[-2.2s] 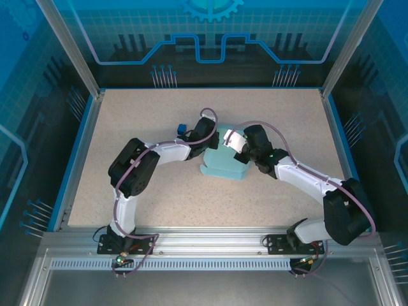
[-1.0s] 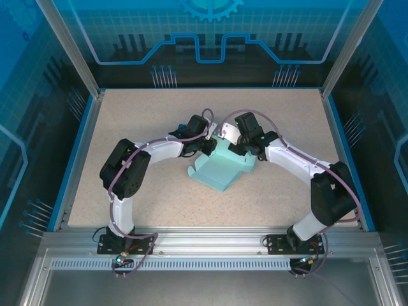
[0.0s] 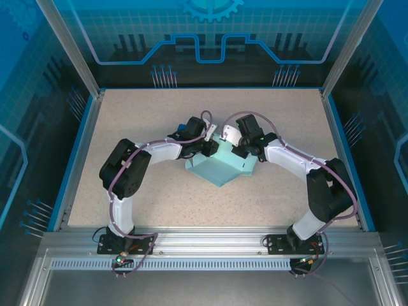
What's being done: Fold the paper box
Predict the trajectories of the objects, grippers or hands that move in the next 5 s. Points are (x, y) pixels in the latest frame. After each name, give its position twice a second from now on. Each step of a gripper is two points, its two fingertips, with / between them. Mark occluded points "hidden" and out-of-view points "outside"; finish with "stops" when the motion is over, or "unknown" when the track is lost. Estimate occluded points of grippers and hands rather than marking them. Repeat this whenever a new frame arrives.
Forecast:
robot's left gripper: (212, 145)/(216, 147) (213, 148)/(215, 149) (213, 145)/(214, 145) (205, 143)/(207, 144) (207, 141)/(209, 142) (206, 141)/(207, 141) (204, 140)/(206, 140) stops
robot's right gripper: (236, 143)/(237, 142) (236, 142)/(237, 142) (236, 141)/(236, 141) (232, 142)/(241, 133) (233, 143)/(246, 139) (233, 145)/(244, 143) (230, 147)/(242, 147) (237, 159)/(250, 160) (235, 156)/(246, 158) (237, 153)/(245, 154) (231, 146)/(239, 146)

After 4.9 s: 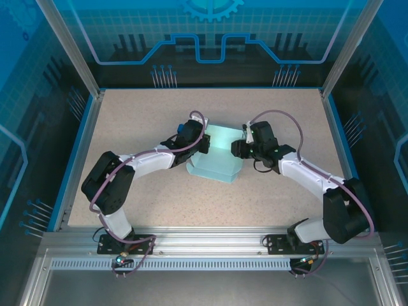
robot's right gripper: (233, 147)/(241, 147) (231, 148)/(239, 147) (254, 138)/(262, 136) (248, 147)/(254, 146) (241, 147)/(248, 145) (244, 147)/(250, 145) (246, 139)/(250, 137) (241, 139)/(245, 137) (237, 141)/(243, 139) (242, 138)/(244, 137) (242, 137)/(247, 136)

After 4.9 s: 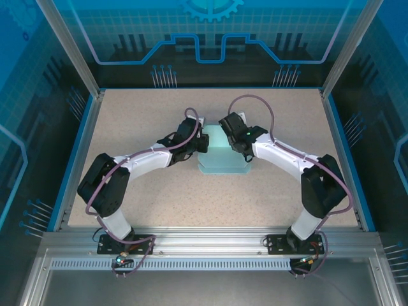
mint green paper box: (224, 149) (221, 150) (215, 154) (212, 160) (215, 167) (219, 169) (222, 171) (221, 174) (225, 175) (229, 176) (228, 175)
robot's left gripper: (204, 139)/(205, 139) (204, 141)/(206, 141) (203, 138)/(204, 138) (203, 152)/(204, 153) (213, 159)/(213, 160) (215, 162)/(215, 163) (218, 158)/(218, 164) (220, 158)/(222, 168) (227, 159)/(228, 169) (230, 155)/(233, 168) (225, 120)/(232, 132)
robot's right gripper: (243, 136)/(246, 135) (242, 143)/(247, 142) (236, 141)/(251, 137) (246, 138)/(261, 137) (251, 152)/(265, 151) (258, 155)/(271, 156) (259, 156)/(272, 157) (259, 159)/(272, 160) (259, 160)/(271, 161) (253, 166)/(265, 167) (240, 172)/(252, 172)

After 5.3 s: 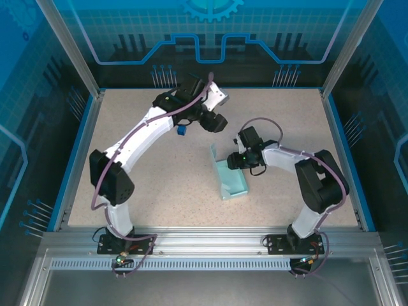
mint green paper box: (228, 175) (236, 162) (240, 150) (233, 147) stops
small blue cube: (182, 129) (182, 129) (182, 129) (182, 129) (182, 129) (199, 130) (233, 130) hidden hidden (231, 157) (231, 157)
robot's left gripper: (213, 113)/(224, 124) (193, 117)/(207, 124) (172, 122)/(186, 122) (172, 128)/(187, 128) (177, 129)/(186, 130) (176, 131)/(182, 132) (227, 129)/(233, 134) (236, 151)/(240, 156) (229, 152)/(234, 157) (230, 152)/(237, 160) (233, 133)/(243, 141)
robot's right gripper: (231, 164)/(241, 163) (250, 150)/(258, 151) (249, 164)/(258, 167) (230, 165)/(240, 168) (239, 158)/(249, 161) (250, 155)/(261, 158) (271, 145)/(282, 150) (277, 147)/(289, 152) (276, 149)/(288, 154) (270, 151)/(282, 155) (246, 140)/(257, 142)

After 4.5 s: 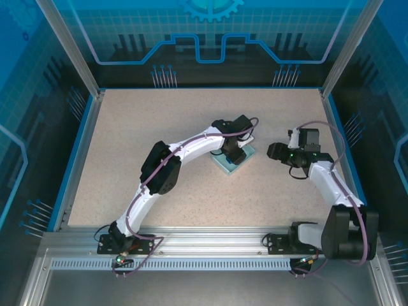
mint green paper box: (232, 147) (232, 147) (228, 149) (224, 151) (224, 151) (224, 150) (222, 147) (221, 145) (220, 146) (218, 152) (218, 157)
small blue cube: (231, 157) (231, 157) (226, 160) (222, 162) (222, 162) (221, 160) (220, 156) (219, 153) (218, 153) (215, 157) (215, 160)
robot's left gripper: (230, 152)/(237, 160) (233, 132)/(243, 141) (184, 140)/(198, 142) (184, 141)/(198, 143) (195, 143)/(207, 148) (203, 143)/(207, 145) (204, 140)/(204, 140) (204, 135)/(204, 135) (203, 138)/(203, 138) (201, 145)/(201, 145) (199, 150)/(199, 150)
robot's right gripper: (270, 151)/(282, 155) (246, 140)/(256, 143) (241, 153)/(250, 154) (243, 152)/(254, 150) (243, 141)/(252, 137) (243, 138)/(246, 136) (243, 135)/(243, 135) (240, 134)/(241, 134) (239, 136)/(239, 136) (237, 144)/(238, 144) (236, 151)/(236, 151)

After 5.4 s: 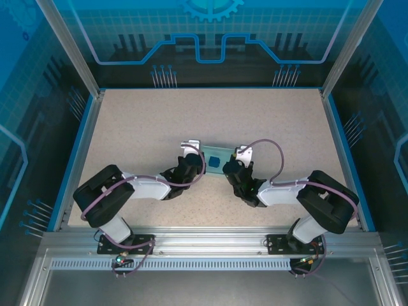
mint green paper box: (217, 160) (217, 159) (216, 157) (215, 156) (215, 153) (216, 151) (218, 150) (216, 154) (215, 157) stops
robot's left gripper: (197, 152)/(199, 152) (190, 154)/(201, 155) (186, 152)/(199, 154) (187, 146)/(199, 149) (196, 144)/(197, 145) (199, 144)/(199, 144) (199, 145)/(199, 145) (198, 153)/(198, 153) (197, 156)/(197, 156) (192, 154)/(203, 157) (184, 150)/(198, 154)
robot's right gripper: (236, 154)/(237, 154) (238, 154)/(238, 154) (236, 153)/(236, 153) (235, 151)/(236, 151) (236, 149)/(236, 149) (235, 146)/(236, 146) (234, 140)/(234, 140) (232, 144)/(233, 144) (233, 151)/(233, 151) stops

